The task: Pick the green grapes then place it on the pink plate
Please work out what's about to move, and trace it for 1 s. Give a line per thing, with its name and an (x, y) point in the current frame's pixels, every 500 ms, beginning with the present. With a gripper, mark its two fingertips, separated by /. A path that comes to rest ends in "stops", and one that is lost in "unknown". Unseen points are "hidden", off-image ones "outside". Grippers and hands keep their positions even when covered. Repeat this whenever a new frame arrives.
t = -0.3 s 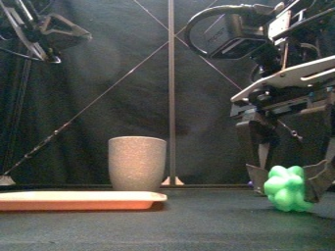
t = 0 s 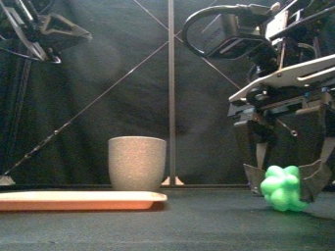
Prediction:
green toy grapes: (283, 189) (157, 135) (65, 160)
left gripper: (92, 38)/(89, 36) (91, 41)/(88, 39) (97, 43)/(95, 41)
right gripper: (259, 194)/(307, 201) (145, 134)/(163, 143) (59, 162)/(54, 169)

